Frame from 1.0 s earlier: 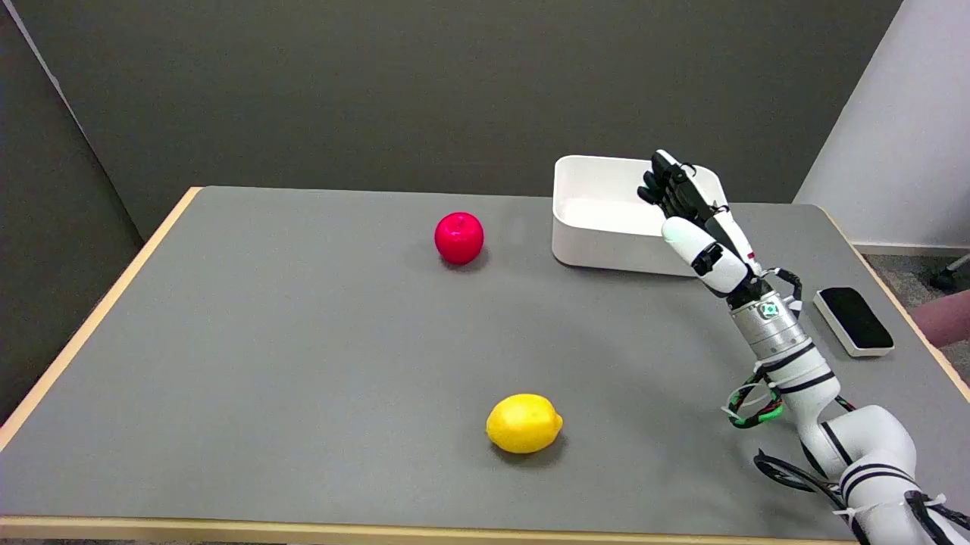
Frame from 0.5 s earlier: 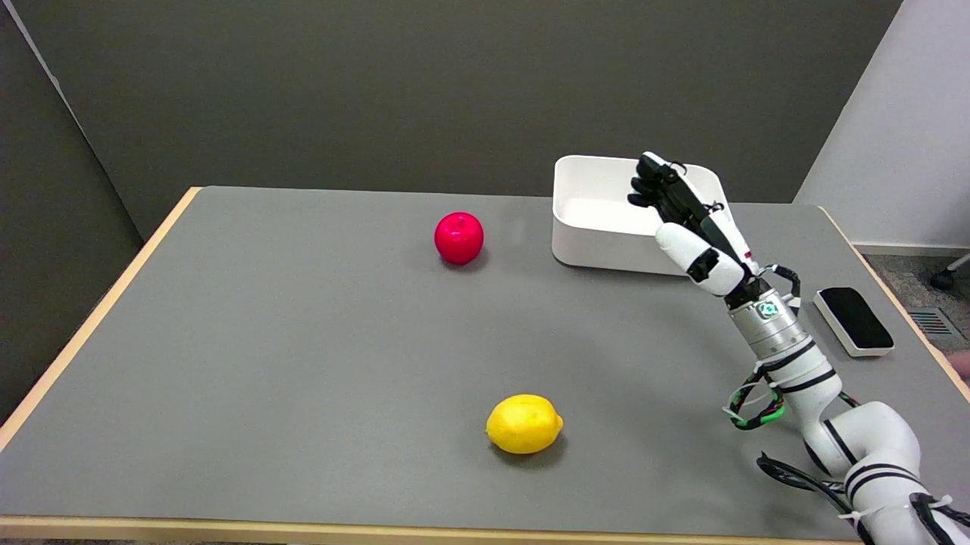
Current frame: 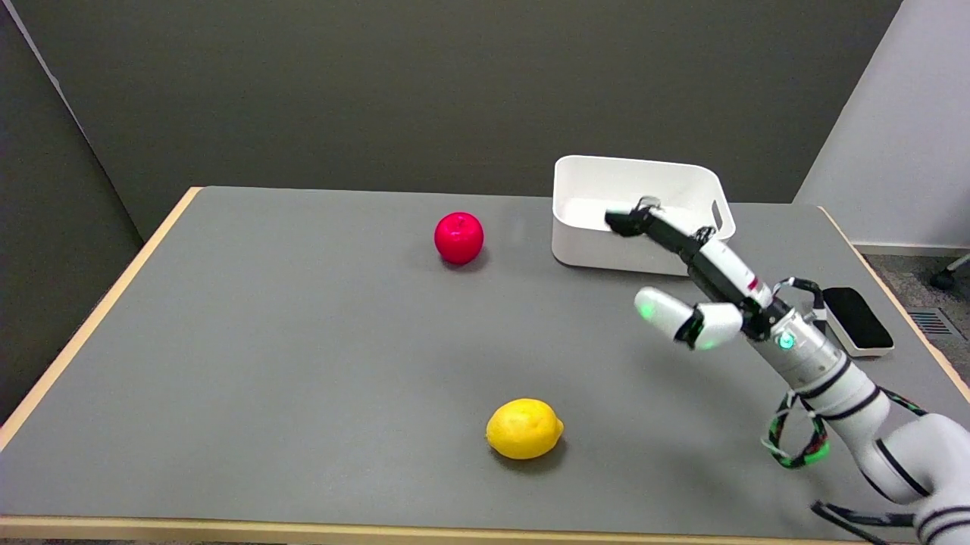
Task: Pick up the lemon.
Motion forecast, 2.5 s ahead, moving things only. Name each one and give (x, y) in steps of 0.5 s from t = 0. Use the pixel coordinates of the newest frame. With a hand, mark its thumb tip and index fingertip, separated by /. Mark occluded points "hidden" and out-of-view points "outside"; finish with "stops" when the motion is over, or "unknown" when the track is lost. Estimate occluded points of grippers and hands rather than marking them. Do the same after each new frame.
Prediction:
white five-fingered robot hand: (640, 300)/(609, 220) (588, 406)/(550, 318) (559, 429)/(523, 339) (530, 453)/(496, 361) (527, 461)/(493, 375) (520, 471)/(498, 394)

